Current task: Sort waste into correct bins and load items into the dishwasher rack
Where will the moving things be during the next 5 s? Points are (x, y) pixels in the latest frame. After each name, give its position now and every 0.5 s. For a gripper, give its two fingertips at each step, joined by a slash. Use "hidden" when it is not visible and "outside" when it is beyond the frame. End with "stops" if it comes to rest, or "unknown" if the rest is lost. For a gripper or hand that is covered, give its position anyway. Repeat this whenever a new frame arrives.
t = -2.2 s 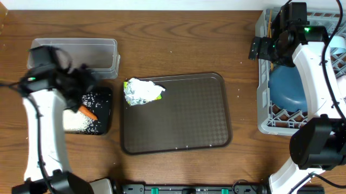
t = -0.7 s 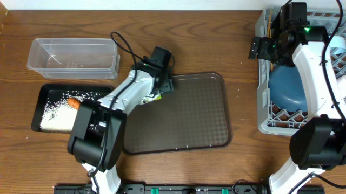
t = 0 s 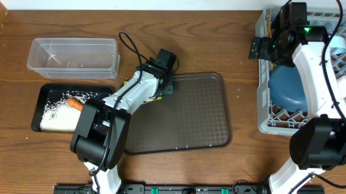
crumpled white napkin: (145, 89) hidden hidden hidden (96, 63) hidden (96, 63) hidden (96, 63) stops
yellow-green foil wrapper: (141, 94) (155, 96) (155, 95) (155, 95) (155, 95) (156, 95) (156, 95) (147, 73) (110, 40) (78, 41) (92, 59)
robot's left gripper: (160, 90)/(161, 90) (162, 77)/(162, 77) (148, 58)/(149, 58) (94, 35)/(98, 33) (86, 46)/(109, 32) (126, 90)/(150, 80) (140, 100)/(156, 93) (147, 91)/(147, 91) (98, 42)/(98, 42) (73, 61)/(79, 52) (65, 70)/(77, 48)

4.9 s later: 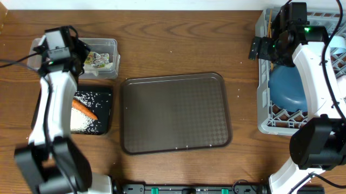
robot's left gripper: (67, 66)/(79, 46) (68, 111)/(85, 86) (68, 111)/(85, 86) (68, 111)/(85, 86) (63, 115)/(80, 88) (59, 121)/(75, 93) (54, 129)/(71, 101) (67, 105)/(93, 90) (82, 102)/(111, 99) (88, 109)/(115, 105) (90, 112)/(117, 108)

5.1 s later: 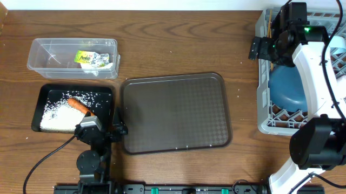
robot's right gripper: (251, 53)/(277, 59) (251, 53)/(277, 59) (251, 53)/(277, 59) (251, 53)/(277, 59) (251, 53)/(277, 59) (253, 48)/(281, 54) (280, 49)/(320, 47) (290, 68)/(335, 66) (264, 95)/(299, 92) (254, 108)/(287, 102) (251, 108)/(284, 103)

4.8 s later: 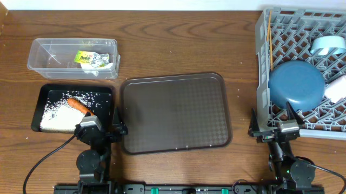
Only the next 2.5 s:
robot's right gripper: (253, 108)/(285, 103) (249, 113)/(279, 107) stops

